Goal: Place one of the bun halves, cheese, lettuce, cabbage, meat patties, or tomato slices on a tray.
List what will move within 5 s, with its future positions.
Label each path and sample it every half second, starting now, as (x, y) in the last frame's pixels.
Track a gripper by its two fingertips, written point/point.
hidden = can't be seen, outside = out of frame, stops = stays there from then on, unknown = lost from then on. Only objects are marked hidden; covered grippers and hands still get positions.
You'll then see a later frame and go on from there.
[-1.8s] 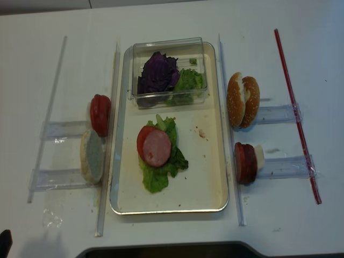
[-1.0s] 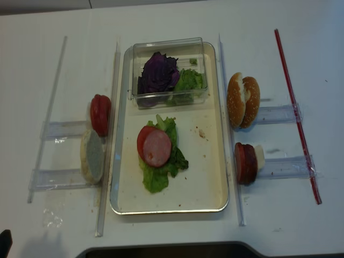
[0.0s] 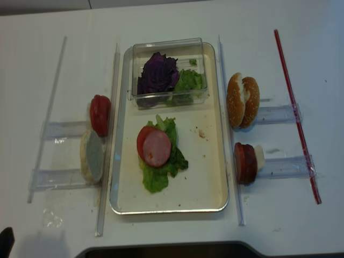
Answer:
purple cabbage leaf: (160, 74) (160, 74) (160, 74) (160, 74) (160, 74) (160, 73) (161, 73) (161, 67) (160, 59) (154, 65) (147, 74)
black robot gripper: (0, 234)/(11, 228) (2, 181)/(25, 170) (35, 98)/(66, 94) (99, 54)/(129, 57) (131, 57)/(154, 60) (142, 66)/(156, 66) (152, 74)/(158, 72) (156, 65)/(161, 62) (158, 55)/(163, 53) (152, 60)/(158, 58) (145, 69)/(151, 66)

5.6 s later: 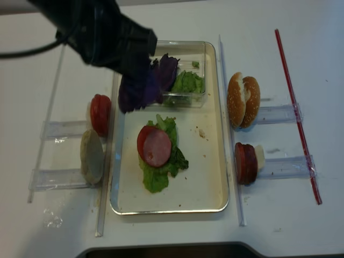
purple cabbage leaf: (139, 85) (146, 103) (153, 121) (160, 140) stops
black robot gripper: (137, 79)/(144, 76) (143, 98)/(148, 95) (148, 117)/(153, 114) (154, 136)/(158, 133) (153, 137)/(158, 134) (143, 136)/(158, 134) (123, 120)/(144, 120) (100, 100)/(123, 101) (78, 79)/(102, 81) (53, 84)/(80, 85) (30, 138)/(58, 132)

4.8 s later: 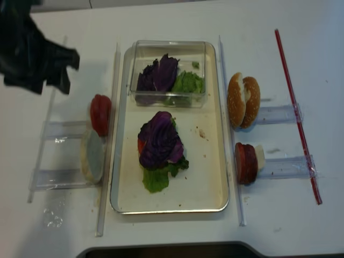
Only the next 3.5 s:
black robot gripper: (40, 94)/(68, 94) (20, 186)/(47, 174) (5, 257)/(33, 254) (3, 252)/(31, 247) (2, 246)/(29, 241) (0, 241)/(27, 235) stops

